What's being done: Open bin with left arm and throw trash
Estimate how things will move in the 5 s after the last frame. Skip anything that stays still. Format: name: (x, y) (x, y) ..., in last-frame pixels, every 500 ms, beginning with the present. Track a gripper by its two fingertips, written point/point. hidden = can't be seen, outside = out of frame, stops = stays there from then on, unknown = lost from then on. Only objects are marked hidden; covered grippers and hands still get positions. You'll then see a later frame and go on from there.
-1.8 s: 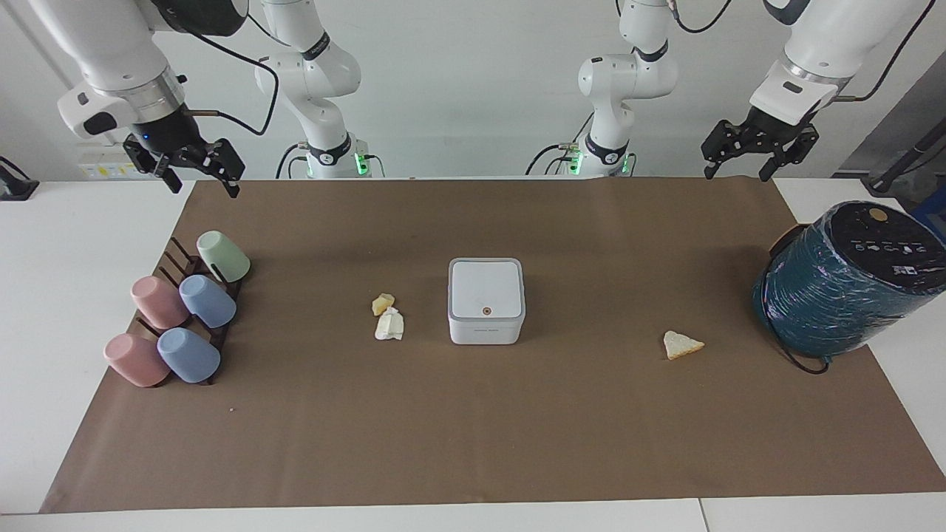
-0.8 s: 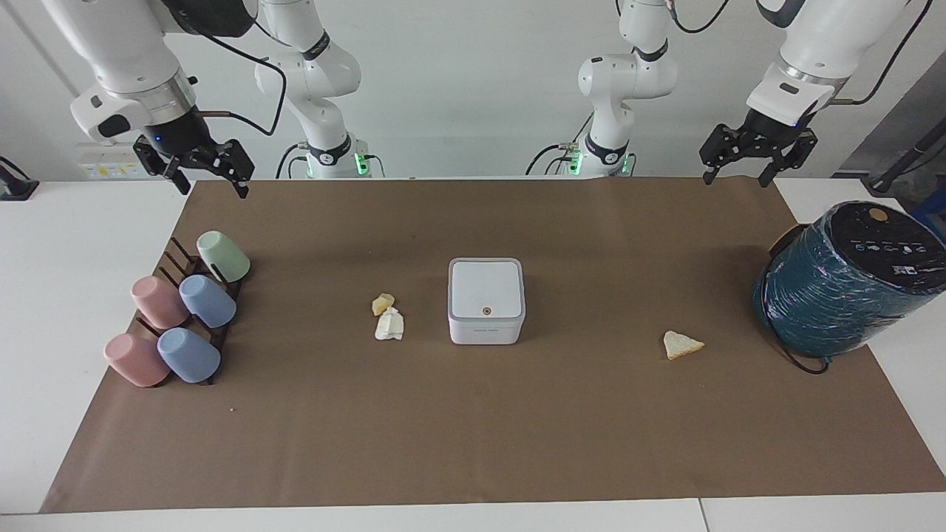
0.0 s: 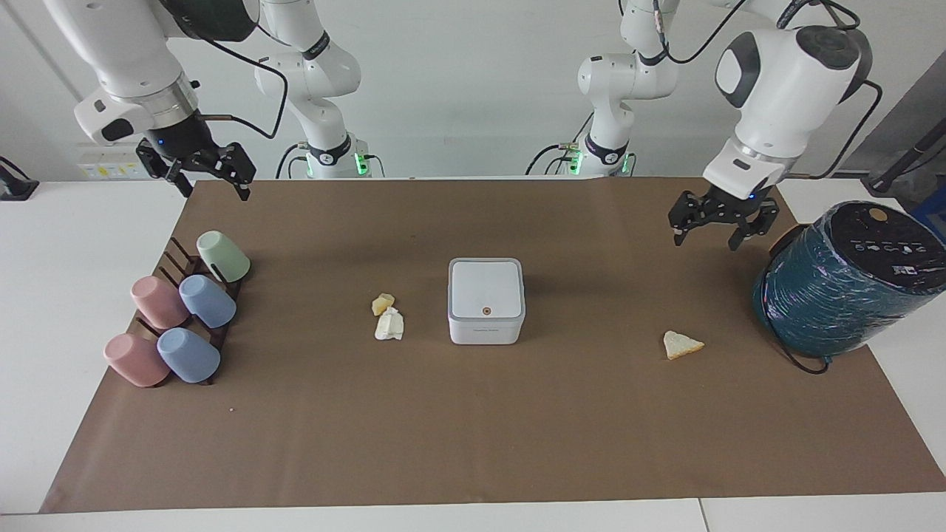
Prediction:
crumpled white paper: (389, 325) (389, 325) (389, 325) (389, 325) (389, 325) (386, 319) (367, 308) (370, 294) (446, 288) (490, 304) (494, 311)
robot's left gripper: (677, 243)/(728, 247) (584, 266)/(615, 268) (531, 273)/(532, 273) (509, 294)/(510, 294) (491, 318)/(491, 318) (490, 306)/(490, 306) (528, 268)/(529, 268) (581, 302)/(581, 302) (624, 327)/(639, 327) (640, 338)/(678, 330) (646, 336)/(678, 324)
robot's right gripper: (191, 194)/(244, 197) (238, 234)/(288, 235) (321, 307)/(365, 305) (356, 338)/(396, 334) (366, 334)/(406, 330) (386, 330)/(395, 330) (353, 313)/(355, 313) (397, 297)/(399, 297) (472, 294)/(475, 294) (474, 299)/(487, 299) (457, 292)/(499, 293)

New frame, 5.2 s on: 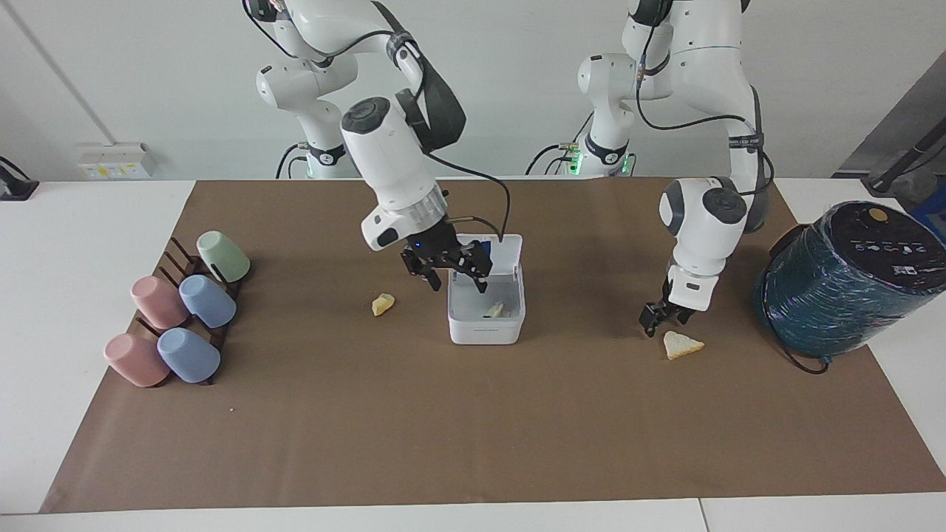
small yellow food scrap: (383, 304) (383, 304) (383, 304) (383, 304) (383, 304) (380, 304) (379, 304) (339, 303) (388, 300) (472, 297) (482, 291)
triangular bread piece: (681, 346) (682, 346) (687, 349) (694, 348) (634, 312) (547, 287) (489, 273) (486, 307) stops
robot's left gripper: (651, 335)/(682, 323) (660, 341)/(679, 332) (674, 340)/(676, 339) (686, 339)/(688, 338) (622, 300)/(624, 299) (533, 273)/(535, 273) (478, 259)/(482, 259) (464, 253)/(500, 254) (553, 237)/(597, 239) (639, 232)/(687, 236) (705, 213)/(760, 215)
robot's right gripper: (439, 289)/(482, 290) (348, 280)/(393, 274) (348, 301)/(388, 292) (361, 314)/(400, 304) (365, 311)/(400, 303) (372, 309)/(393, 304) (381, 305)/(385, 304) (344, 302)/(347, 301) (395, 299)/(398, 299) (479, 297)/(481, 298) (487, 292)/(496, 293)

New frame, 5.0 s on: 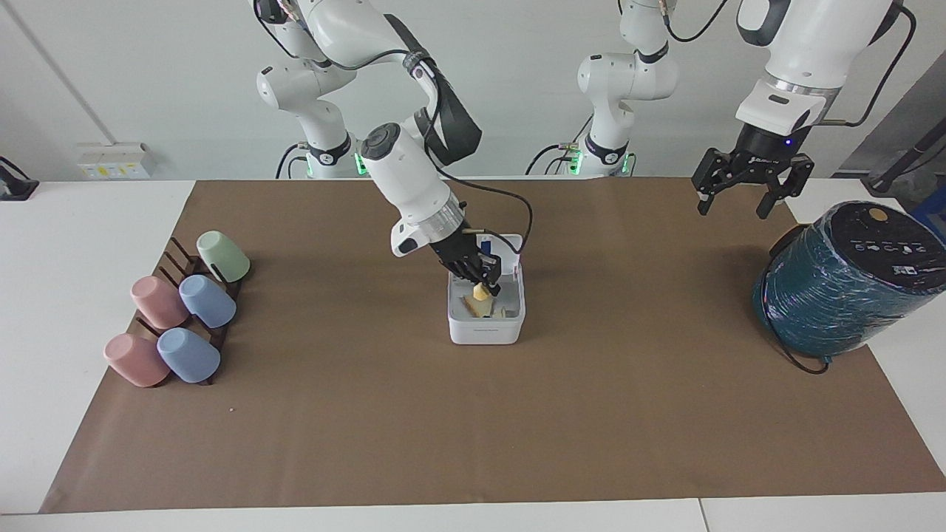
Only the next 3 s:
small yellow food scrap: (482, 291) (470, 309) (466, 315) stops
robot's left gripper: (706, 212)/(761, 214) (730, 189)/(784, 191) (740, 168)/(792, 171) stops
robot's right gripper: (487, 291)/(497, 293) (474, 285)/(508, 290) (470, 286)/(505, 291) (365, 298)/(412, 301) (235, 253)/(285, 255) (187, 203)/(240, 206) (181, 198)/(235, 201)

